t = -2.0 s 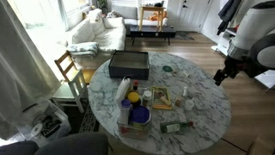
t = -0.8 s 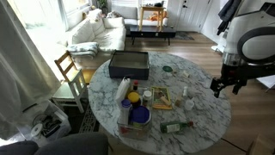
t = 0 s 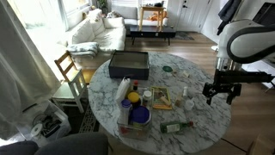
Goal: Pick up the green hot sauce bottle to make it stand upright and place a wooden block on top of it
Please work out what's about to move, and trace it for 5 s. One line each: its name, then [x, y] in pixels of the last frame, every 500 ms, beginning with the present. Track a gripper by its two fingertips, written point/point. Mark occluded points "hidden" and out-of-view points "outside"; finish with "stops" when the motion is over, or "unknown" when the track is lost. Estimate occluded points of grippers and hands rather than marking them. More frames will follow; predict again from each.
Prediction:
green hot sauce bottle: [175, 127] [175, 127] [175, 127] [175, 127] [175, 127] [175, 127] [175, 127] [176, 131] [177, 125] [178, 119] [179, 114]
gripper: [228, 103]/[210, 104] [213, 114]/[196, 108] [201, 122]/[186, 111] [200, 129]/[185, 117] [193, 129]/[182, 121] [193, 129]/[182, 120] [190, 128]/[183, 122] [187, 124]/[183, 120] [188, 120]/[184, 116] [190, 110]/[186, 107] [189, 104]/[184, 101]

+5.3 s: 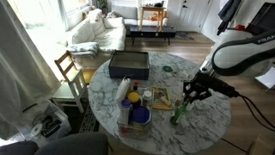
gripper: [190, 102]/[185, 100] [189, 102]/[184, 100] [189, 103]/[184, 102] [190, 105]/[184, 105] [193, 102]/[180, 101] [195, 93]/[178, 89] [190, 96]/[174, 92] [186, 98]/[174, 94] [183, 97]/[174, 94] [185, 97]/[174, 94] [182, 98]/[178, 97]

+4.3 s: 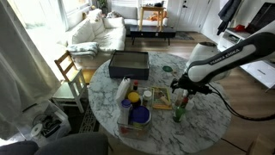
long wooden block: [180, 96] [180, 95] [180, 95] [188, 90] [194, 91] [195, 95] [193, 99] [189, 98] stops
gripper: [186, 97]/[173, 93] [183, 98]/[176, 96] [182, 97]/[177, 96] [190, 92]/[186, 92] [198, 88]/[193, 89] [196, 97]/[193, 99] [194, 97]/[191, 100] [190, 97]/[187, 99] stops

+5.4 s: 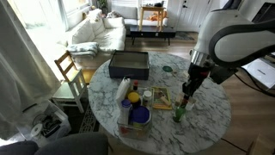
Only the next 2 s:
gripper: [190, 96]/[186, 98] [190, 96]/[186, 98] [191, 95]/[185, 99] [194, 91]/[183, 97] [200, 81]/[184, 81]

